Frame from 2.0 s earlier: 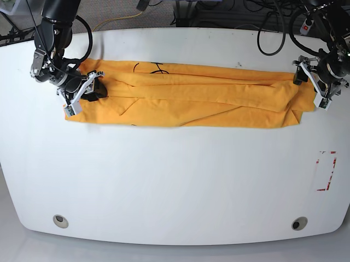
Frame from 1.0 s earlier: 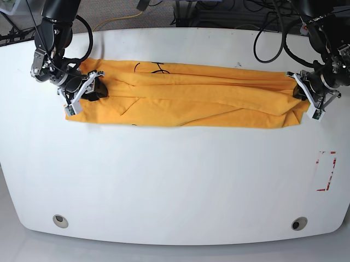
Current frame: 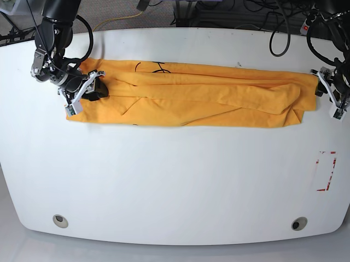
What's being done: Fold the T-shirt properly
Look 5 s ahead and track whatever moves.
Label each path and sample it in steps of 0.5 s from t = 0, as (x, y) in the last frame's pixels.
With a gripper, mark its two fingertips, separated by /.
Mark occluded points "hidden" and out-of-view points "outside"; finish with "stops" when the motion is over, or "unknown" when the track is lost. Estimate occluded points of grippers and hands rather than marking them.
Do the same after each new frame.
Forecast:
robot's left gripper: (329, 104)/(318, 99) (325, 104)/(309, 101) (325, 101)/(313, 103) (304, 104)/(292, 106) (298, 104)/(294, 104) (267, 121)/(262, 118) (319, 110)/(301, 109) (325, 104)/(312, 107) (314, 100)/(303, 103) (315, 100)/(304, 103) (323, 98)/(311, 100)
robot's right gripper: (105, 94)/(97, 96) (110, 93)/(93, 98) (110, 92)/(93, 98) stops

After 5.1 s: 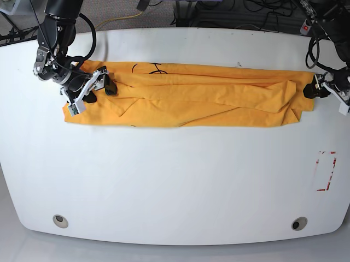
orange T-shirt: (187, 96) (186, 95) (185, 94) (180, 95) (162, 98) (156, 98) (153, 98) (151, 97) stops
robot's left gripper: (322, 98)/(309, 100) (301, 106)/(287, 108) (285, 104)/(283, 104) (292, 113)/(290, 112) (235, 113)/(233, 112) (205, 114)/(203, 113) (197, 120)/(195, 118) (182, 121)/(168, 104) (171, 138)/(153, 112) (236, 118)/(217, 99) (234, 102)/(220, 89)
robot's right gripper: (113, 93)/(95, 98) (113, 93)/(95, 98) (113, 93)/(95, 98) (114, 93)/(97, 98) (116, 93)/(98, 98) (116, 93)/(99, 98) (116, 94)/(99, 98) (116, 94)/(99, 98) (116, 95)/(99, 100) (94, 109)/(75, 112) (65, 108)/(43, 102)

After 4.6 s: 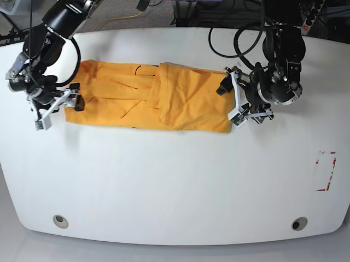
orange T-shirt: (150, 97) (150, 97) (150, 97) (150, 97) (150, 97) (160, 103) (177, 109) (185, 111) (190, 112) (196, 112) (196, 112)
robot's left gripper: (235, 114)/(218, 97) (232, 107)/(219, 94) (235, 110)/(221, 96) (238, 105)/(224, 94) (235, 105)/(222, 94) (222, 108)/(208, 99) (220, 109)/(206, 100) (220, 109)/(206, 100) (235, 112)/(219, 105) (268, 113)/(252, 109) (296, 111)/(279, 106)
robot's right gripper: (81, 110)/(59, 110) (70, 100)/(50, 92) (91, 103)/(73, 96) (100, 106)/(84, 99) (94, 102)/(93, 102) (120, 119)/(118, 119) (179, 123)/(177, 125) (188, 123)/(180, 128) (227, 108)/(211, 124) (229, 103)/(214, 122) (192, 117)/(175, 135)

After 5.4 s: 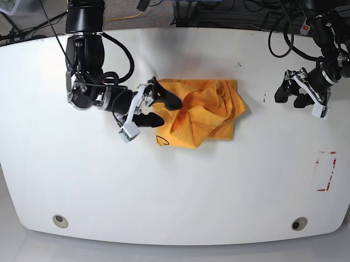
orange T-shirt: (196, 112) (198, 113) (199, 115) (199, 115) (199, 115) (199, 115) (198, 115) (189, 116) (184, 118) (183, 118) (187, 112)
robot's left gripper: (296, 111)/(280, 106) (300, 112)/(284, 107) (295, 125)/(277, 115) (281, 131)/(262, 117) (281, 125)/(262, 112) (272, 125)/(254, 109) (232, 114)/(217, 95) (235, 103)/(221, 86) (246, 113)/(232, 93) (227, 93)/(213, 76) (238, 125)/(224, 109)
robot's right gripper: (178, 109)/(162, 123) (242, 103)/(226, 120) (227, 106)/(210, 126) (208, 85)/(197, 98) (240, 101)/(232, 110) (195, 136)/(180, 145) (186, 145)/(176, 151) (171, 141)/(161, 146) (147, 154)/(137, 160) (146, 146)/(136, 152) (148, 117)/(139, 125)

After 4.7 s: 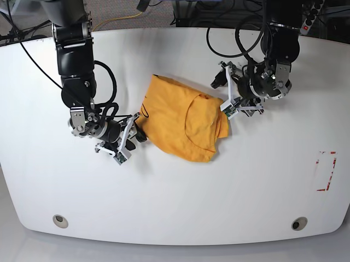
orange T-shirt: (182, 118) (190, 107) (206, 108) (208, 108) (209, 108) (215, 110) (216, 112) (218, 113) (226, 114) (267, 113) (324, 106)
robot's left gripper: (227, 106)/(213, 90) (245, 138)/(230, 123) (265, 159)/(247, 144) (227, 145)/(205, 123) (205, 120)/(179, 105) (222, 127)/(193, 115) (229, 127)/(200, 117) (234, 136)/(203, 128) (228, 130)/(201, 123) (290, 129)/(265, 124) (347, 117)/(325, 112)
robot's right gripper: (144, 140)/(134, 146) (150, 101)/(141, 109) (178, 86)/(168, 94) (165, 87)/(156, 97) (137, 101)/(127, 108) (132, 102)/(121, 108) (132, 103)/(122, 110) (133, 103)/(122, 109) (133, 100)/(123, 107) (133, 103)/(123, 109) (135, 105)/(124, 112)

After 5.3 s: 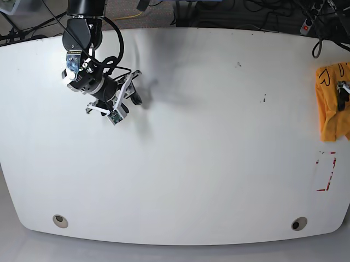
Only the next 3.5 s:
robot's left gripper: outside/(342, 115) (339, 142)/(315, 133) (293, 123)/(266, 117) (279, 66)/(250, 63) (275, 12)/(248, 10) outside outside (244, 2)/(227, 4)
robot's right gripper: (138, 105)/(127, 111) (134, 110)/(122, 116) (119, 122)/(106, 126) (109, 72)/(97, 74) (106, 14)/(94, 17) outside outside (129, 9)/(120, 9)

